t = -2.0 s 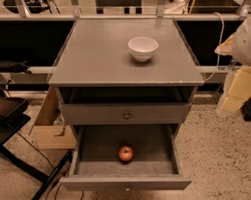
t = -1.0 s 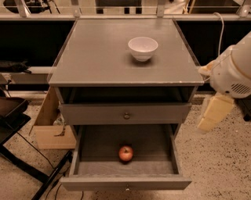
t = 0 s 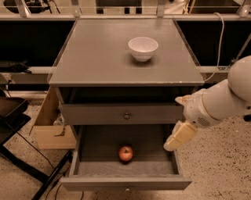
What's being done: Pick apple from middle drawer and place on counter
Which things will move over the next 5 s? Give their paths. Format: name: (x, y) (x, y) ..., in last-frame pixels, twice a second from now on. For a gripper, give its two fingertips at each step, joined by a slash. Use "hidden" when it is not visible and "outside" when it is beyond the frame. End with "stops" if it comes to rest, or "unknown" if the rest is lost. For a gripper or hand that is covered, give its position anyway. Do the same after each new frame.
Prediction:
robot gripper with yellow fingers: (166, 148)/(176, 100) (162, 150)/(172, 104) (153, 154)/(164, 112) (141, 160)/(153, 123) (131, 163)/(143, 130) (123, 165)/(136, 134) (118, 163)/(131, 135) (119, 163)/(133, 137) (121, 162)/(132, 141) (121, 159)/(131, 144) (121, 159)/(131, 143)

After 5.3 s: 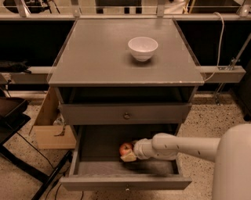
red apple: (127, 150) (126, 149) (124, 136) (123, 109) (122, 91) (120, 77) (119, 66) (116, 58) (105, 57) (93, 51) (83, 47)
robot gripper with yellow fingers: (122, 158)/(131, 143) (122, 158)/(129, 142) (120, 146)/(126, 130) (119, 120)/(126, 103) (117, 103)/(124, 85) (115, 91)/(123, 72) (113, 79)/(121, 60) (109, 70)/(117, 53) (98, 67)/(107, 51) (86, 61)/(94, 45) (76, 56)/(84, 41)

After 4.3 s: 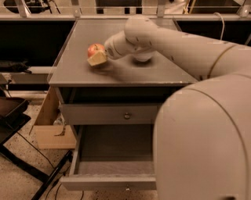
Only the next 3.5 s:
red apple: (96, 52) (86, 49) (82, 47) (81, 47) (82, 47) (84, 47) stops
robot gripper with yellow fingers: (89, 62)/(98, 46) (79, 57)/(88, 43) (75, 56)/(84, 41) (74, 56)/(83, 41) (73, 54)/(82, 39) (72, 53)/(83, 35) (70, 52)/(83, 31) (69, 41)/(84, 21)

